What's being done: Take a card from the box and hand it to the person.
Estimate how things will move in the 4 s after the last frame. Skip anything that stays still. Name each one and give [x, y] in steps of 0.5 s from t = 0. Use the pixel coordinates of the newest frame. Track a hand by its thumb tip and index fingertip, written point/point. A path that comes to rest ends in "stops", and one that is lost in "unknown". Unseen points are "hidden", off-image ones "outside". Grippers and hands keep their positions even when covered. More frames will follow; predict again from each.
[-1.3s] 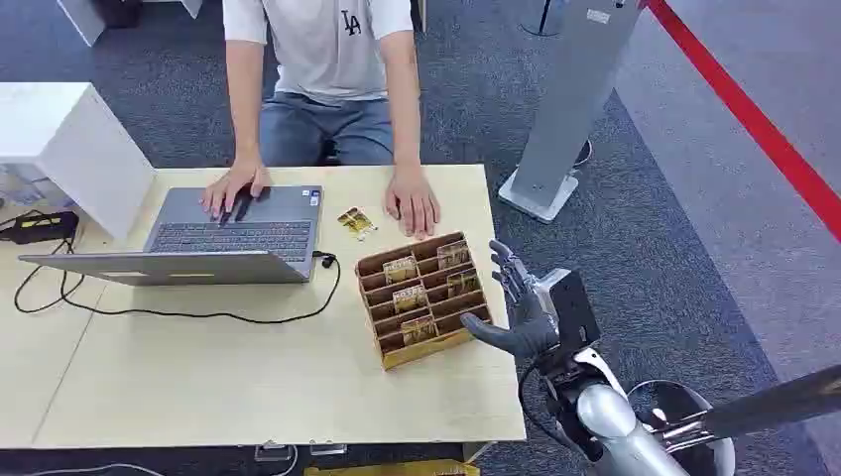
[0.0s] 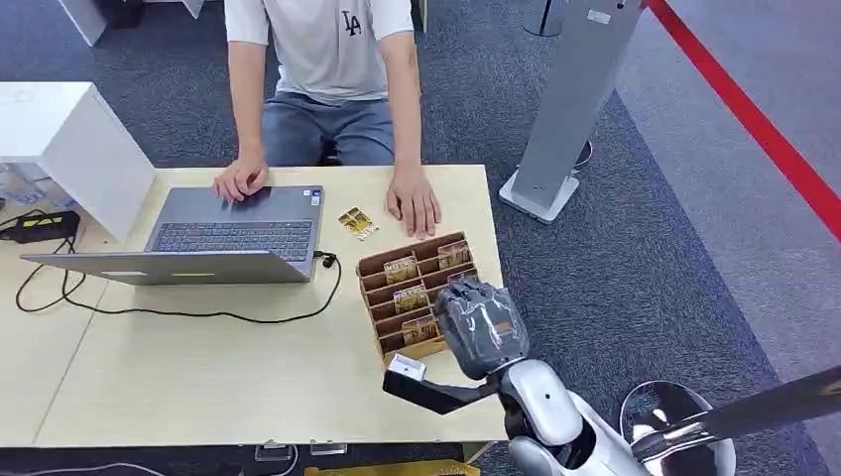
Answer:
yellow printed card: [419, 330] [419, 330] [421, 333] [422, 337] [423, 338] [419, 323] [419, 238] [415, 179] [390, 192]
gray five-fingered robot hand: [443, 331]/[438, 297] [431, 351]/[418, 284] [430, 348]/[421, 306] [430, 344]/[426, 329] [429, 343]/[427, 332] [426, 328]/[423, 318] [432, 244]/[429, 233] [438, 193]/[435, 181] [415, 225]/[417, 179]
human hand on the right: [397, 217]/[410, 234] [397, 217]/[410, 234] [397, 217]/[410, 234] [397, 217]/[410, 234] [397, 217]/[410, 234] [395, 216]/[408, 235] [391, 201]/[416, 225] [376, 202]/[414, 201] [353, 199]/[385, 189]

